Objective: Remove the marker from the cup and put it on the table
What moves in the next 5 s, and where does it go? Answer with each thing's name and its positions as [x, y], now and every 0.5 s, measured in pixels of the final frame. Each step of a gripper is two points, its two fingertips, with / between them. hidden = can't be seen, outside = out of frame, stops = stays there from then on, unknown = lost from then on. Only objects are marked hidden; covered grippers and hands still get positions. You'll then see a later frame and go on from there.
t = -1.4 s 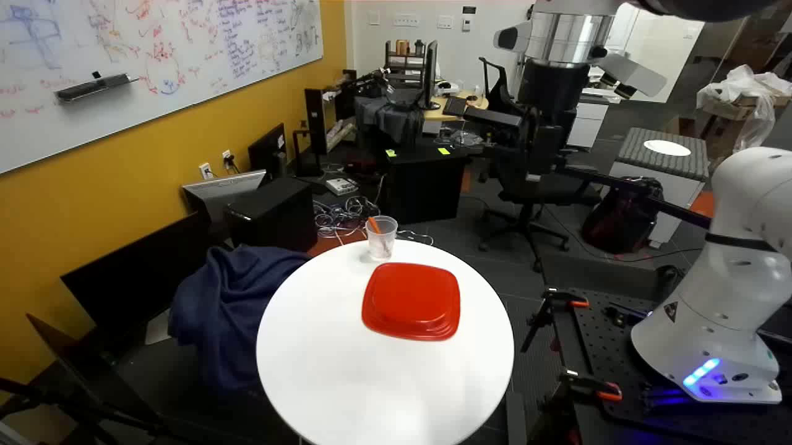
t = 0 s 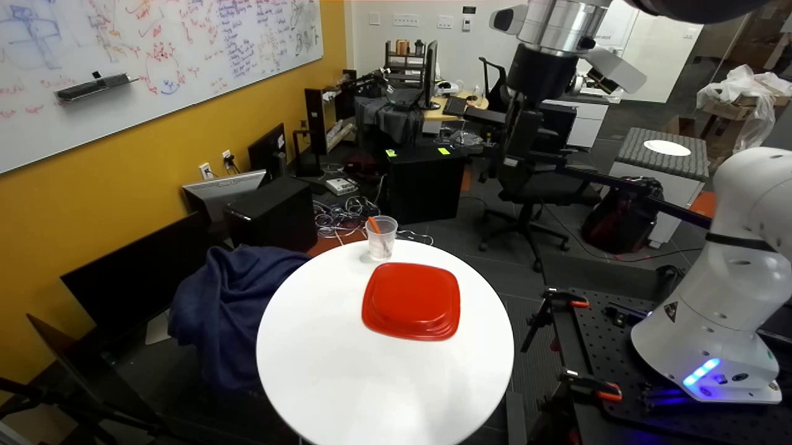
gripper: [500, 153]/[500, 176] [471, 129]/[462, 148] [453, 130]/[437, 145] [445, 140]/[427, 155] [442, 150]/[423, 165] [438, 160]/[419, 175] [436, 165]/[417, 180] [435, 169]/[416, 184] [419, 184]/[399, 198] [405, 191]/[388, 207] [392, 198]/[377, 215]

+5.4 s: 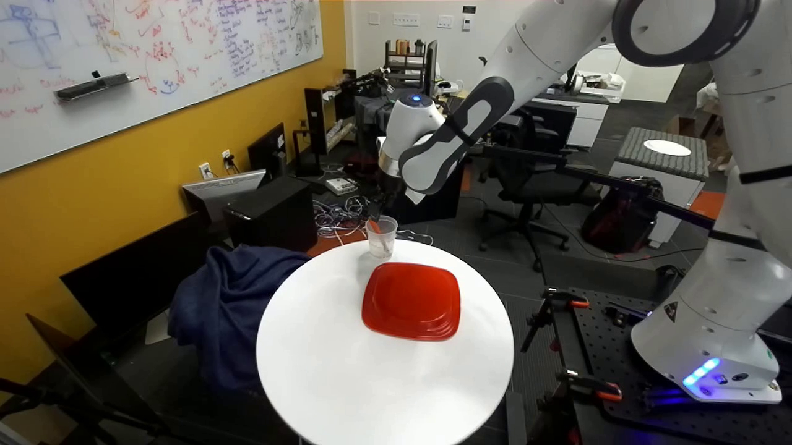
orange-capped gray marker: [380, 236] [380, 236] [380, 236] [380, 236] [380, 236] [379, 236] [379, 236] [382, 237] [386, 234] [385, 228] [385, 218]
gripper: [387, 205]/[375, 220] [384, 211]/[374, 222] [382, 216]/[373, 227] [381, 218]/[372, 228] [379, 217]/[369, 226] [375, 219]/[369, 225] [373, 221]/[370, 224] [374, 222]/[371, 225] [381, 218]/[378, 222] [379, 209]/[376, 212] [380, 202]/[377, 205]

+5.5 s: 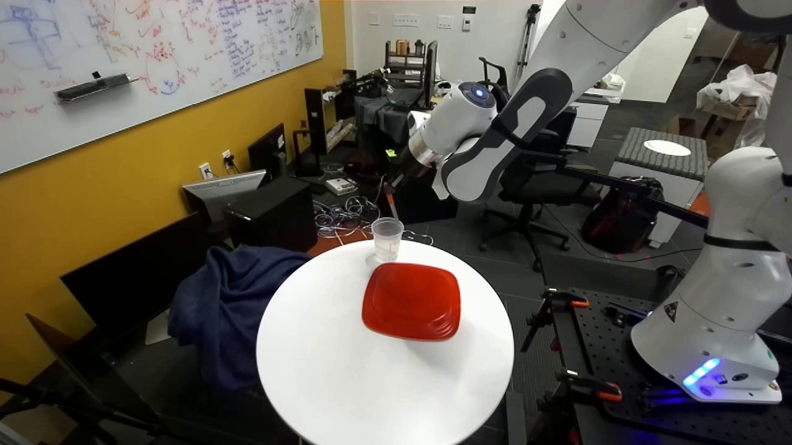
orange-capped gray marker: [391, 203] [375, 212] [358, 220] [342, 231] [331, 257] [329, 286] [334, 308] [351, 313] [358, 321] [352, 335] [349, 344]
gripper: [390, 187]/[387, 191] [380, 177]/[377, 181] [359, 186]/[356, 191] [339, 208]/[336, 213] [325, 236]/[323, 242] [321, 269]/[319, 275] [319, 287]/[318, 294] [333, 295]/[331, 301] [337, 305]/[336, 312] [337, 297]/[331, 321] [335, 291]/[327, 322]

